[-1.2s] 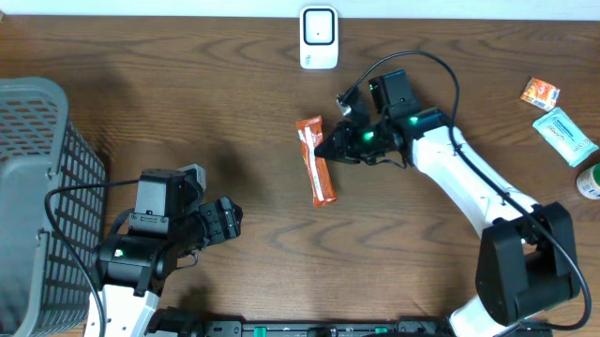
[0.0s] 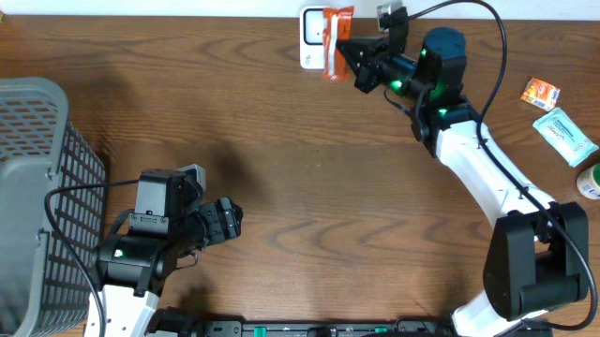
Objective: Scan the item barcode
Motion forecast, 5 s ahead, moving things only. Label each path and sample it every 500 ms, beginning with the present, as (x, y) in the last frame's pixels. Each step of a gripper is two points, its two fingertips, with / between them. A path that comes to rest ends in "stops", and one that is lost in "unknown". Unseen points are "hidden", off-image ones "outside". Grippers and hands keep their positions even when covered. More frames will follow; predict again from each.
red snack bar: (337, 43) (344, 9) hidden (313, 27) (400, 53) (471, 76) (489, 86) stops
robot's right gripper: (338, 41)/(338, 41) outside outside (301, 25)/(301, 25) (358, 40)/(358, 40) (563, 64)/(563, 64) (544, 58)/(595, 69) outside outside outside outside

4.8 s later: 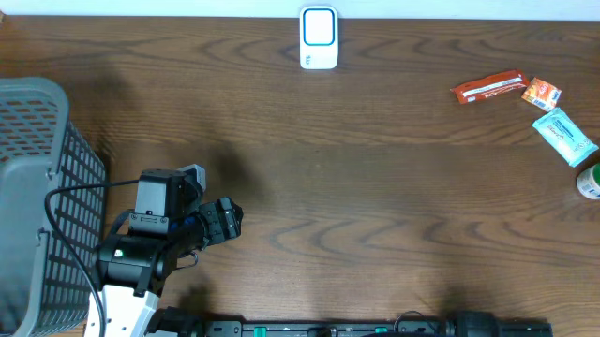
robot's left gripper: (207, 215)/(242, 207) (207, 215)/(242, 207) (207, 215)/(242, 207) (207, 215)/(242, 207) (207, 215)/(242, 207) (193, 158)/(234, 165) (180, 188)/(221, 194) stops
robot's right gripper: outside (481, 252)/(583, 228) (425, 197)/(490, 175) (420, 197)/(472, 184) stops

